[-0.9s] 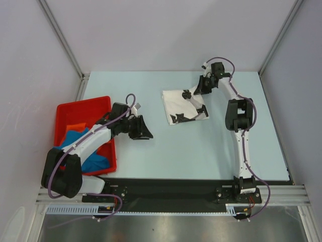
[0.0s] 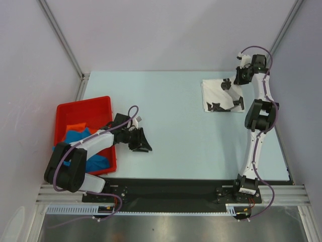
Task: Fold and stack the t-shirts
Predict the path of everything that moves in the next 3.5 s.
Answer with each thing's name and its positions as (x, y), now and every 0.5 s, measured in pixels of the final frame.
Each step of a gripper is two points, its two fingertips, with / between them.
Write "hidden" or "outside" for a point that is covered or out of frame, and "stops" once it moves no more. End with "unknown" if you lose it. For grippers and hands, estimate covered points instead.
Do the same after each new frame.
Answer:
folded white t-shirt with black print: (223, 95) (239, 88) (240, 86) stops
robot's left gripper: (148, 151)/(151, 149) (148, 153)/(151, 152) (148, 153)/(151, 152) (148, 153)/(151, 152) (152, 145)/(155, 143) (155, 138)/(158, 137) (149, 142)/(154, 141) (143, 155)/(146, 153)
robot's right gripper: (236, 83)/(236, 83) (252, 76)/(252, 76) (252, 77)/(252, 77) (256, 74)/(261, 73) (255, 70)/(265, 71) (219, 84)/(228, 92) (187, 133)/(196, 140) (199, 152)/(205, 159)

